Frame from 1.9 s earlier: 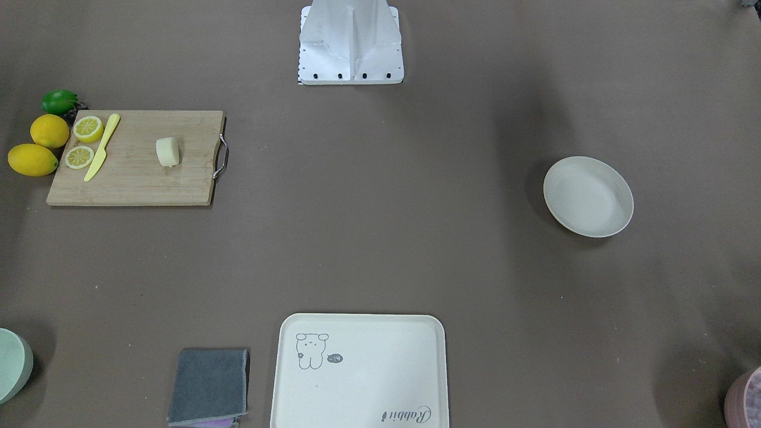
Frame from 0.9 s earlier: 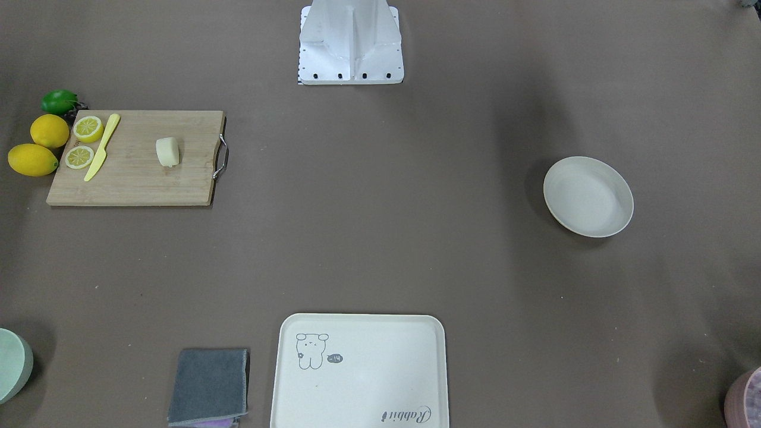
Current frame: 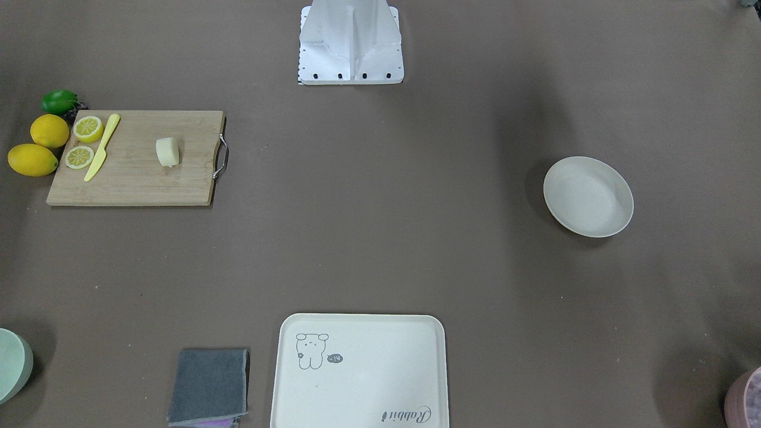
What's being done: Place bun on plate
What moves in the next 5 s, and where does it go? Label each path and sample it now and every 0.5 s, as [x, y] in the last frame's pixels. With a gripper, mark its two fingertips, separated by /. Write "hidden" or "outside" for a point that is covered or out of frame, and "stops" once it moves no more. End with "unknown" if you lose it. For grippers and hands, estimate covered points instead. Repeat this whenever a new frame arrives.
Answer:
robot's left gripper: outside outside outside outside outside outside/[746, 143] [720, 171]/[682, 165] [680, 188]/[645, 183] [640, 204]/[610, 198] [625, 201]/[616, 199] [618, 189]/[617, 188]
robot's right gripper: outside outside outside outside outside outside outside [96, 161]/[45, 165] [116, 161]/[67, 165] stops

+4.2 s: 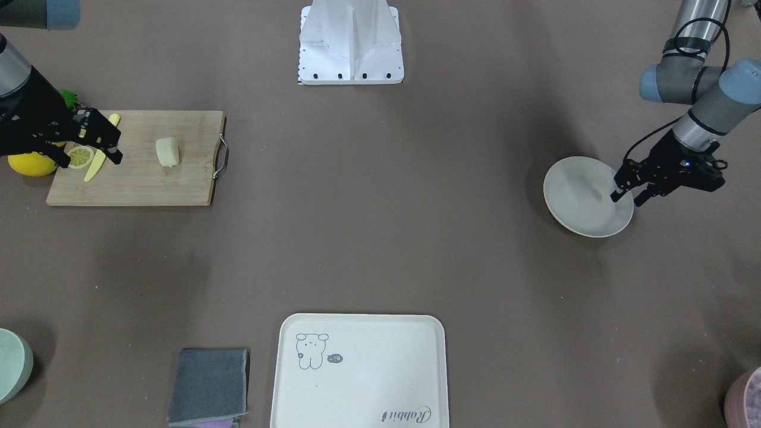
round white plate: [589, 196] [584, 189] [571, 183] [479, 185] [372, 186] [369, 186] [366, 187] [362, 183] [359, 179] stops
small white bun: [168, 151] [168, 151] [168, 151] [168, 151] [168, 151] [168, 151] [168, 151] [168, 151] [169, 152] [180, 151] [208, 148]
robot's left gripper: [638, 203]/[610, 198] [618, 196]/[616, 195] [609, 189]/[608, 189] [501, 192]/[499, 192] [420, 183]/[418, 183] [417, 184]/[415, 184] [413, 185]/[412, 185] [401, 176]/[399, 176] [400, 175]/[398, 174] [416, 175]/[387, 172] [443, 178]/[406, 173]
robot's right gripper: [117, 161]/[67, 165] [116, 161]/[67, 165] [119, 160]/[69, 164] [153, 158]/[105, 163] [173, 155]/[127, 159] [178, 153]/[135, 159] [179, 152]/[139, 158] [179, 151]/[142, 156] [177, 152]/[150, 156] [174, 149]/[168, 149] [210, 146]/[204, 147]

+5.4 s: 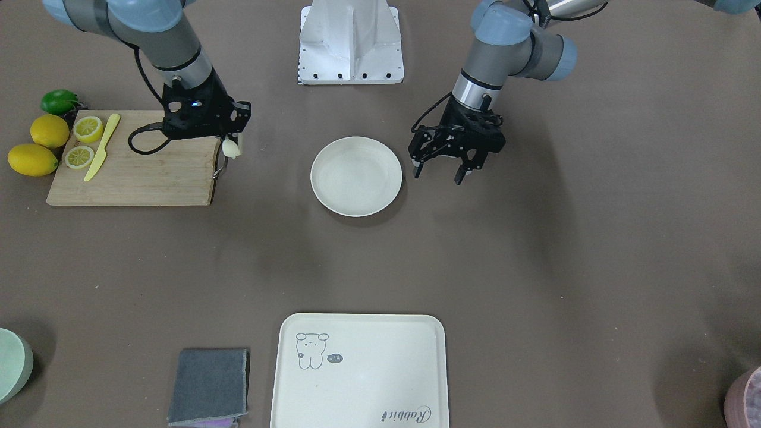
small white bun: [232, 145] [323, 158] [329, 163] [327, 168] stops
robot's left gripper: [481, 188]/[442, 181] [535, 194]/[494, 189] [548, 196]/[508, 191] [555, 199]/[515, 195] [587, 203]/[544, 198] [722, 193]/[671, 185] outside outside stops
robot's right gripper: [264, 145]/[259, 145] [326, 158]/[321, 158] [350, 163]/[330, 164] [367, 161]/[326, 162] [343, 153]/[297, 152] [170, 151]/[110, 150] outside outside outside outside outside

